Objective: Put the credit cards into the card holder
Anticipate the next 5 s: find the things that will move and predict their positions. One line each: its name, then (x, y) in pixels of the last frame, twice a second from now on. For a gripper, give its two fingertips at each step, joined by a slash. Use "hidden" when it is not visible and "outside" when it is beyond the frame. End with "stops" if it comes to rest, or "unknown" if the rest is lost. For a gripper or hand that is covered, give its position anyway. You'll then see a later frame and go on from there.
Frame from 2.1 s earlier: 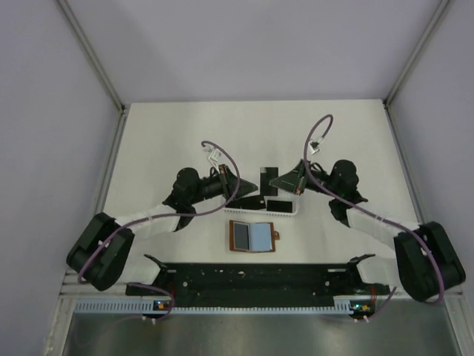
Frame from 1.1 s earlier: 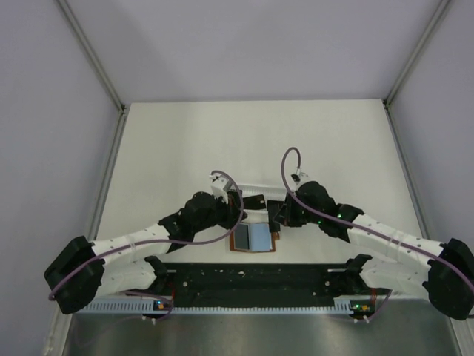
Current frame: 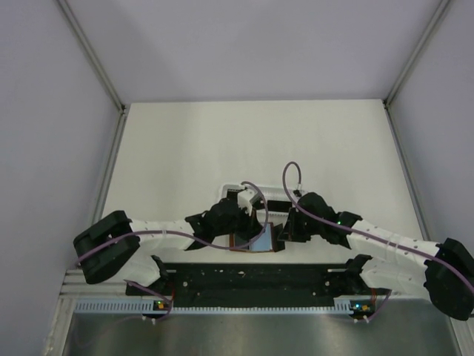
black credit card: (278, 237) (278, 238) (278, 240) (278, 240) (277, 239) (276, 238) (271, 236) (264, 239) (262, 242) (261, 243) (257, 241)
brown card holder with blue sleeves: (253, 237) (253, 237) (252, 237) (251, 237) (249, 237) (245, 239) (245, 239) (245, 239) (245, 239) (244, 239) (241, 238)
robot's left gripper: (264, 229)/(264, 229) (266, 235)/(266, 235) (267, 235)/(267, 235) (260, 234)/(260, 234) (253, 233)/(253, 233) (247, 236)/(247, 236) stops
robot's right gripper: (279, 238)/(279, 238) (280, 239)/(280, 239) (279, 240)/(279, 240) (279, 240)/(279, 240) (278, 240)/(278, 240) (279, 237)/(279, 237) (270, 237)/(270, 237) (263, 240)/(263, 240) (262, 243)/(262, 243) (261, 243)/(261, 243) (256, 241)/(256, 241)

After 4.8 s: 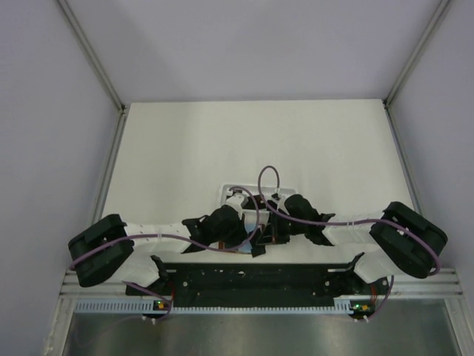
black credit card: (258, 243) (256, 239) (253, 238) (251, 236) (245, 236) (238, 237) (236, 237) (241, 237) stops
robot's left gripper: (246, 236)/(246, 236) (237, 234)/(237, 234) (230, 236)/(230, 236) (229, 236)/(229, 236) (227, 230)/(227, 230) (224, 225)/(224, 225) (221, 236)/(221, 236) (226, 237)/(226, 237) stops
robot's right gripper: (257, 243)/(257, 243) (256, 240)/(256, 240) (253, 238)/(253, 238) (251, 236)/(251, 236) (244, 236)/(244, 236) (236, 238)/(236, 238) (236, 238)/(236, 238) (240, 239)/(240, 239) (247, 235)/(247, 235) (245, 237)/(245, 237) (244, 239)/(244, 239)

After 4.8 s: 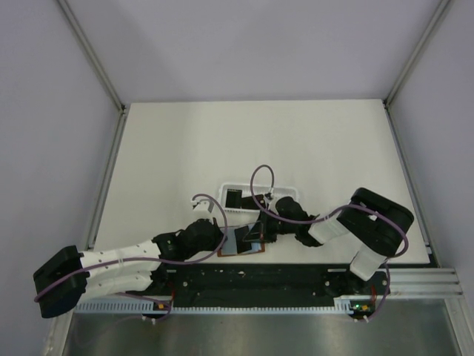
brown card holder with blue sleeves: (241, 240) (241, 240) (241, 240) (241, 240) (240, 239) (239, 239) (239, 239) (239, 238) (240, 238) (243, 237) (251, 233)
robot's left gripper: (225, 237)/(225, 237) (225, 237)/(225, 237) (225, 237)/(225, 237) (225, 237)/(225, 237) (225, 237)/(225, 237) (219, 236)/(223, 236) (212, 241)/(215, 241) (214, 243)/(215, 243) (216, 243)/(216, 243) stops

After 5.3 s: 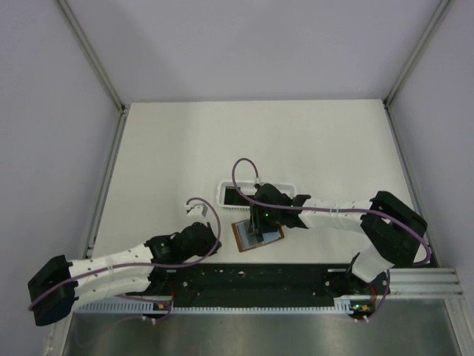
black credit card: (255, 232) (255, 232) (254, 233) (253, 233) (252, 234) (252, 234) (253, 234) (253, 234) (251, 234) (248, 236) (244, 237)
robot's left gripper: (219, 243)/(220, 243) (230, 235)/(236, 236) (235, 237)/(238, 237) (237, 234)/(237, 234) (243, 232)/(243, 232) (238, 234)/(238, 234) (238, 237)/(238, 237) (237, 237)/(237, 237) (237, 237)/(237, 237) (237, 237)/(237, 237) (230, 236)/(230, 236)
robot's right gripper: (250, 232)/(257, 231) (251, 232)/(257, 231) (250, 233)/(256, 232) (251, 233)/(256, 233) (248, 233)/(253, 233) (248, 233)/(254, 233) (249, 233)/(255, 233) (254, 230)/(262, 229) (258, 231)/(259, 231) (254, 233)/(254, 233) (256, 217)/(260, 216)

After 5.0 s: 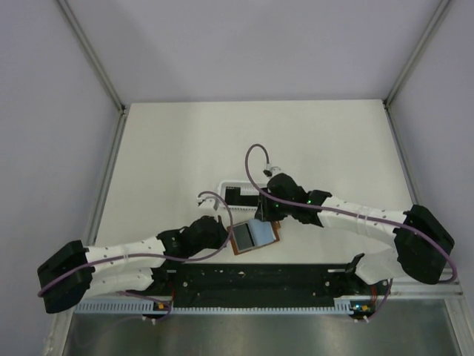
robot's left gripper: (229, 235)/(229, 235) (214, 197)/(221, 196) (210, 191)/(222, 190) (217, 193)/(221, 193) (221, 195)/(224, 194) stops
robot's right gripper: (256, 215)/(261, 215) (247, 194)/(257, 192) (238, 195)/(250, 193) (239, 192)/(251, 191) (239, 193)/(250, 193) (238, 195)/(247, 195) (234, 196)/(243, 197) (232, 195)/(238, 196) (229, 196)/(233, 196) (238, 195)/(245, 196) (238, 193)/(246, 195)

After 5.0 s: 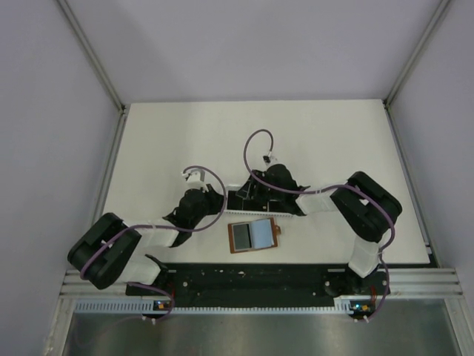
black credit card: (235, 200) (234, 200) (233, 199) (239, 192) (249, 182) (256, 168) (262, 158) (267, 169) (272, 187) (276, 205) (278, 214)
white plastic tray: (260, 200) (259, 199) (258, 199) (258, 197) (256, 192) stops
black credit card with chip: (256, 205) (255, 204) (255, 204) (254, 202) (251, 197) stops
black credit card: (281, 207) (281, 204) (281, 204) (280, 201) (277, 194) stops
robot's left gripper: (222, 197)/(225, 197) (222, 198)/(224, 197) (223, 197)/(225, 197) (221, 197)/(223, 196) (217, 192)/(219, 191) (211, 189)/(225, 185) (207, 187)/(226, 182) (208, 188)/(226, 185) (225, 195)/(240, 198) (251, 213)/(251, 213) (261, 227)/(261, 227)
robot's right gripper: (238, 193)/(246, 195) (233, 193)/(240, 195) (230, 197)/(234, 199) (240, 195)/(240, 195) (252, 181)/(252, 181) (259, 168)/(259, 168) (265, 158)/(265, 158) (269, 166)/(269, 166) (290, 200)/(290, 200) (294, 200)/(294, 200) (275, 213)/(275, 213)

